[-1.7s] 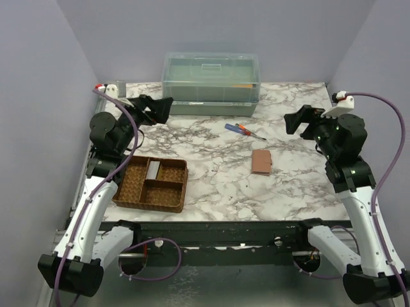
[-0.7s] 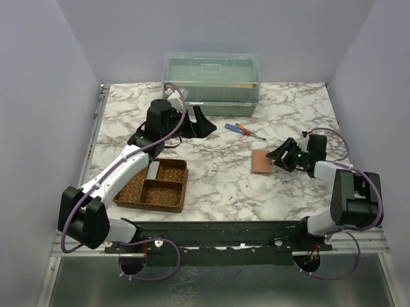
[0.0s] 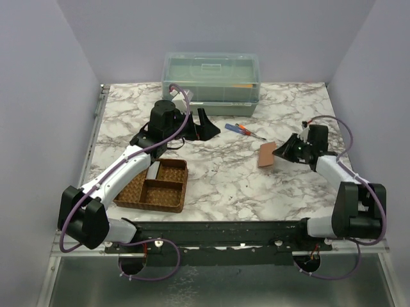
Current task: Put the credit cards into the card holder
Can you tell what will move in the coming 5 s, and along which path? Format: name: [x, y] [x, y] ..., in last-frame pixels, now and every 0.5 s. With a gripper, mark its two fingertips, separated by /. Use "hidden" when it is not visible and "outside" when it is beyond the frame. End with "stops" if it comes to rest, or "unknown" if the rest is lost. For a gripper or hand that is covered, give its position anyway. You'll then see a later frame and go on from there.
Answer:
brown leather card holder: [267, 155] [249, 158] [231, 162] [224, 163] [230, 159] [243, 160] [261, 173] [262, 180] [255, 178] stops
robot's left gripper: [204, 129]/[220, 130] [198, 128]/[216, 129] [202, 131]/[217, 130] [213, 163]/[219, 162] [218, 164]/[221, 163] [218, 153]/[227, 152] [210, 146]/[219, 145] [213, 146]/[223, 145] [215, 148]/[225, 147] [242, 183]/[249, 184] [244, 188]/[249, 188]
robot's right gripper: [274, 153]/[274, 153] [234, 168]/[247, 167] [239, 153]/[247, 157] [234, 165]/[239, 169] [232, 164]/[232, 164] [261, 159]/[261, 159] [260, 165]/[260, 165] [260, 175]/[260, 175] [228, 167]/[235, 167] [258, 170]/[264, 174] [259, 175]/[266, 180]

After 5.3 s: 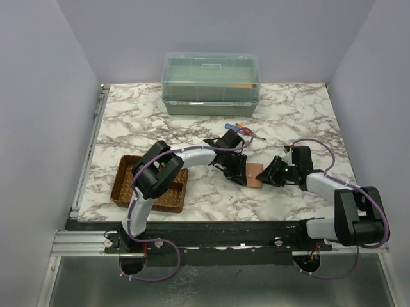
brown leather card holder: [254, 175] [244, 172] [241, 171] [240, 171] [242, 171] [244, 172] [245, 172] [245, 170] [249, 168] [251, 167] [247, 167]
robot's left gripper: [243, 184]/[246, 184] [237, 165]/[244, 166] [237, 163]/[242, 164] [235, 169]/[240, 170] [235, 169]/[240, 170] [232, 170]/[234, 170] [231, 169]/[232, 170] [238, 161]/[239, 162] [239, 163]/[240, 163] [237, 160]/[237, 160] [230, 166]/[231, 166]
robot's right gripper: [257, 177]/[260, 180] [250, 174]/[250, 174] [245, 173]/[245, 173] [243, 173]/[243, 173] [246, 173]/[246, 173] [248, 171]/[248, 171] [249, 174]/[256, 177] [244, 169]/[256, 174] [245, 168]/[257, 172] [252, 170]/[263, 174] [256, 165]/[266, 169]

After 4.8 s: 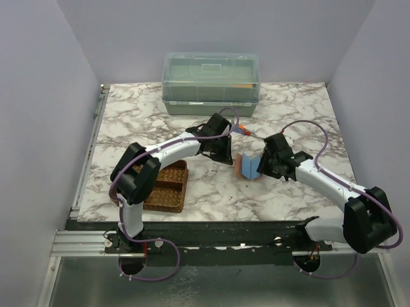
brown leather card holder: [249, 167] [243, 167] [247, 166] [247, 166] [247, 166] [248, 166] [238, 164] [239, 167] [236, 166] [238, 167] [241, 167]
robot's left gripper: [231, 163]/[232, 163] [230, 166]/[231, 166] [230, 165]/[230, 165] [226, 158]/[232, 159] [237, 163]/[240, 163] [235, 162]/[239, 162] [235, 163]/[237, 163] [228, 166]/[229, 166] stops
robot's right gripper: [258, 170]/[267, 173] [253, 164]/[265, 168] [256, 167]/[264, 170] [251, 167]/[251, 167] [247, 169]/[254, 171] [244, 167]/[259, 170] [247, 169]/[247, 169] [245, 174]/[246, 174] [249, 160]/[264, 163] [235, 153]/[236, 154] [244, 172]/[245, 172]

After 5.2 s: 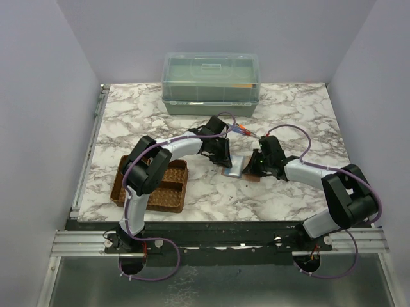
robot's left gripper: [228, 165]/[231, 165] [229, 166]/[229, 166] [229, 165]/[229, 165] [228, 165]/[228, 165] [228, 165]/[228, 165] [228, 165]/[228, 165] [229, 165]/[229, 165] [236, 165]/[236, 165] [236, 169]/[236, 169] stops
robot's right gripper: [244, 171]/[245, 171] [241, 164]/[251, 166] [235, 165]/[251, 167] [237, 166]/[247, 167] [241, 168]/[253, 170] [245, 167]/[258, 169] [248, 169]/[257, 170] [248, 169]/[257, 170] [244, 169]/[257, 170] [238, 169]/[256, 169] [235, 171]/[253, 169]

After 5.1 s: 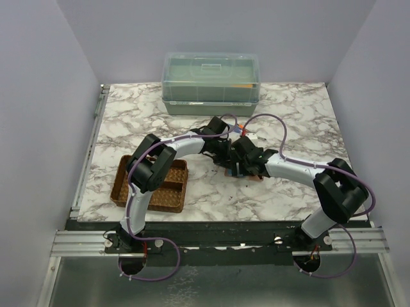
robot's right gripper: [235, 171]/[253, 169] [242, 171]/[255, 172] [251, 171]/[260, 173] [248, 164]/[260, 166] [231, 171]/[249, 169] [237, 170]/[251, 170] [258, 170]/[268, 173] [261, 166]/[268, 168] [234, 165]/[234, 165] [230, 169]/[230, 169] [250, 166]/[250, 166]

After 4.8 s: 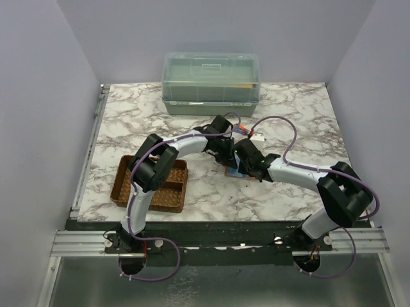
robot's left gripper: [236, 167]/[236, 167] [236, 167]/[236, 167] [236, 167]/[236, 167] [238, 168]/[238, 168] [235, 170]/[236, 170] [232, 157]/[238, 158] [192, 154]/[209, 155] [147, 160]/[168, 160] [142, 166]/[162, 169] [140, 167]/[158, 170] [141, 164]/[154, 166]
robot's right gripper: [243, 167]/[243, 167] [254, 166]/[254, 166] [255, 170]/[255, 170] [249, 169]/[250, 169] [254, 176]/[255, 177] [249, 172]/[251, 172] [245, 164]/[250, 165] stops

